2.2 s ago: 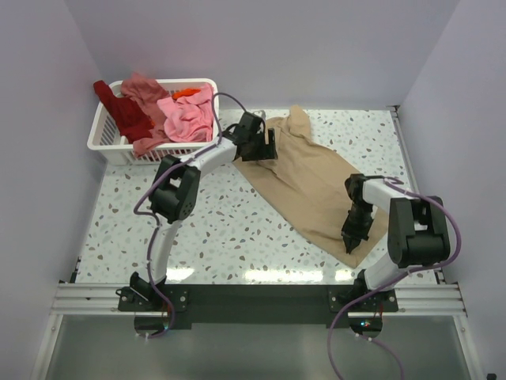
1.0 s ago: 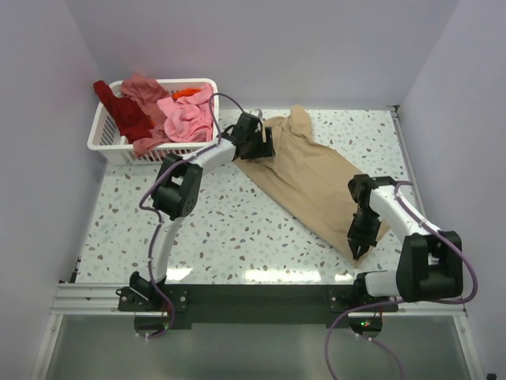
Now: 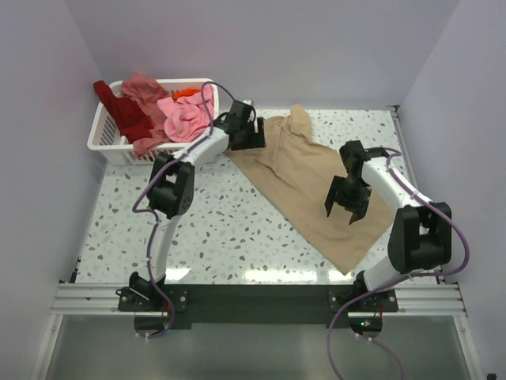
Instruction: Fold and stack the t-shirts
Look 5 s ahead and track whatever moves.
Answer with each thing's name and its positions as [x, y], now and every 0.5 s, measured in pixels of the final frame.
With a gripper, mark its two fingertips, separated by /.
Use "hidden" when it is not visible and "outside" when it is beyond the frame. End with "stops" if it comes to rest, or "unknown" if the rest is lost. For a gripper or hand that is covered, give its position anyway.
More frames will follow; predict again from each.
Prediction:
robot's left gripper: [247, 148]/[265, 146] [252, 157]/[269, 156] [256, 159]/[261, 159] [262, 159]/[262, 159] [281, 150]/[281, 150] [297, 154]/[317, 157] [264, 166]/[287, 165] [249, 164]/[272, 160] [251, 157]/[273, 153] [245, 172]/[268, 171] [240, 199]/[265, 200]
robot's right gripper: [329, 215]/[349, 222] [325, 213]/[344, 220] [326, 220]/[345, 228] [326, 222]/[345, 230] [326, 224]/[345, 231] [326, 224]/[346, 232] [329, 216]/[350, 223] [328, 221]/[348, 227] [324, 229]/[344, 235] [338, 226]/[358, 235] [355, 214]/[377, 219]

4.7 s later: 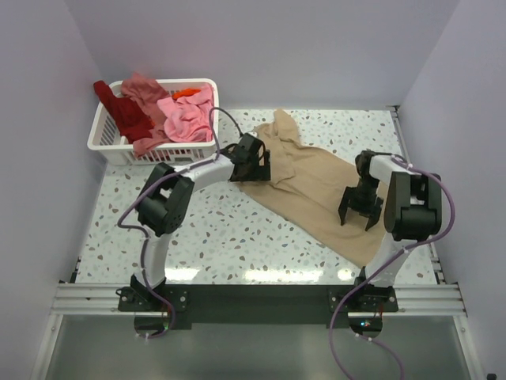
tan t-shirt: [319, 188] [308, 191] [303, 192] [302, 192] [302, 197] [304, 201] [303, 202] [304, 208] [307, 225] stops
robot's left gripper: [244, 180]/[267, 179] [237, 204]/[261, 205] [230, 170]/[255, 169] [231, 184]/[255, 185] [241, 203]/[264, 206] [246, 187]/[270, 190] [247, 186]/[271, 190] [243, 192]/[266, 196] [238, 207]/[261, 212] [246, 165]/[269, 167] [242, 184]/[262, 185]
robot's right gripper: [344, 224]/[365, 231] [360, 202]/[383, 207] [334, 188]/[357, 194] [330, 208]/[352, 215] [347, 213]/[368, 222] [352, 194]/[374, 203] [329, 194]/[350, 201] [327, 220]/[348, 229] [327, 234]/[348, 244] [334, 193]/[355, 205] [352, 194]/[372, 208]

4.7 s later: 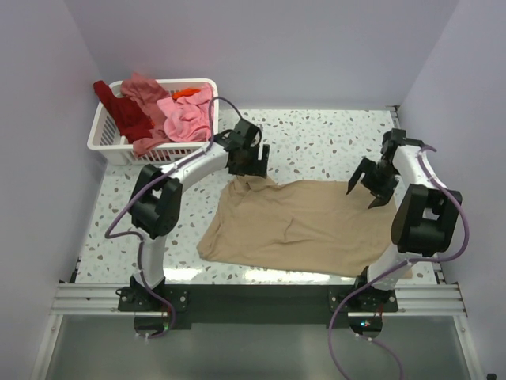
robot's left gripper: [245, 174]/[266, 176] [243, 185]/[262, 185] [247, 189]/[263, 189] [257, 185]/[261, 185] [264, 177]/[264, 177] [260, 181]/[261, 181] [258, 181]/[258, 181] [258, 179]/[258, 179] [258, 178]/[258, 178] [256, 179]/[256, 179] [251, 179]/[252, 179]
robot's right gripper: [348, 194]/[368, 207] [352, 195]/[372, 208] [355, 195]/[375, 209] [367, 191]/[386, 205] [381, 180]/[401, 193] [383, 179]/[400, 191] [384, 178]/[397, 188] [390, 180]/[392, 181] [386, 180]/[392, 184] [389, 183]/[389, 183] [391, 189]/[391, 189]

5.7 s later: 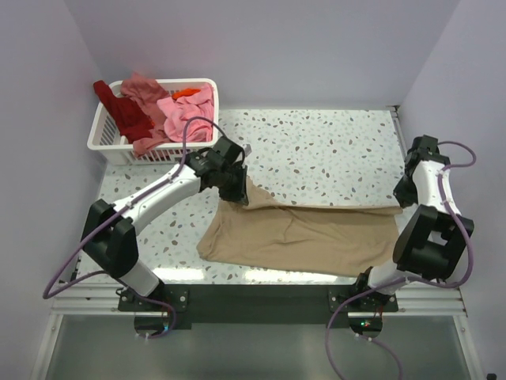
robot's left gripper: [247, 203]/[247, 203] [243, 220]/[243, 220] [234, 214]/[257, 217] [232, 191]/[252, 191] [237, 192]/[255, 192] [244, 194]/[251, 194] [241, 201]/[241, 201] [231, 201]/[231, 201] [216, 215]/[216, 215] [213, 193]/[231, 190] [224, 193]/[237, 189]
robot's right gripper: [404, 207]/[404, 207] [410, 219]/[410, 219] [410, 217]/[431, 227] [400, 211]/[416, 219] [391, 218]/[405, 225] stops

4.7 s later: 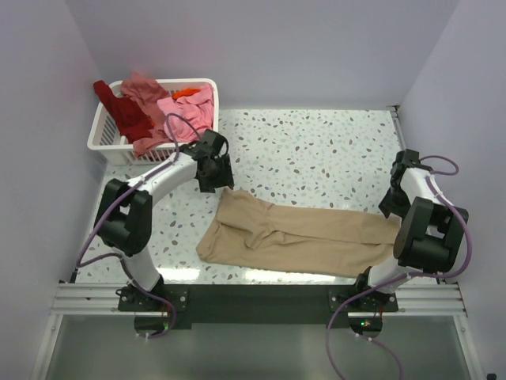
tan t-shirt: [300, 237] [300, 237] [300, 237] [300, 237] [297, 234] [296, 227] [297, 217] [298, 211] stops
robot's left gripper: [216, 192]/[232, 188] [228, 193]/[238, 190] [231, 192]/[232, 192] [229, 190]/[230, 190] [221, 189]/[222, 188] [213, 184]/[213, 183] [215, 171]/[216, 171] [205, 172]/[227, 168] [230, 199]/[252, 203] stops
robot's right gripper: [389, 217]/[403, 224] [390, 214]/[405, 222] [389, 210]/[402, 217] [393, 212]/[400, 216] [398, 217]/[398, 217] [399, 204]/[399, 204] [399, 189]/[399, 189] [391, 181]/[409, 191] [383, 208]/[397, 216] [381, 211]/[394, 219] [386, 210]/[392, 215]

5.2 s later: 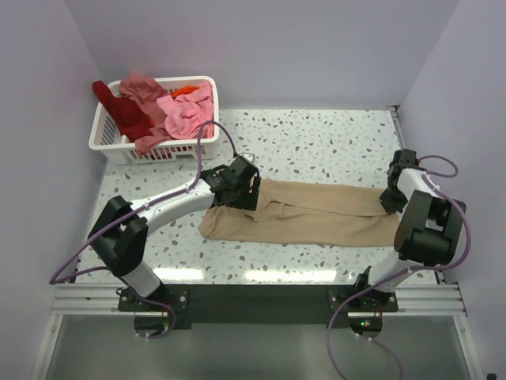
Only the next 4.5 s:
tan t-shirt: [298, 211] [303, 214] [304, 215] [304, 215] [304, 215] [304, 215] [305, 216] [306, 220] stops
robot's left gripper: [231, 202]/[253, 206] [241, 208]/[261, 214] [253, 219]/[265, 224] [258, 221]/[268, 225] [258, 217]/[267, 219] [267, 216]/[267, 216] [269, 219]/[269, 219] [269, 227]/[270, 227] [247, 205]/[266, 205] [231, 208]/[251, 208]
robot's right gripper: [390, 213]/[390, 213] [402, 212]/[402, 213] [405, 213]/[405, 213] [405, 213]/[405, 213] [404, 213]/[404, 213] [405, 212]/[405, 212] [406, 212]/[406, 212] [408, 213]/[408, 213] [399, 209]/[409, 215] [348, 199]/[369, 206]

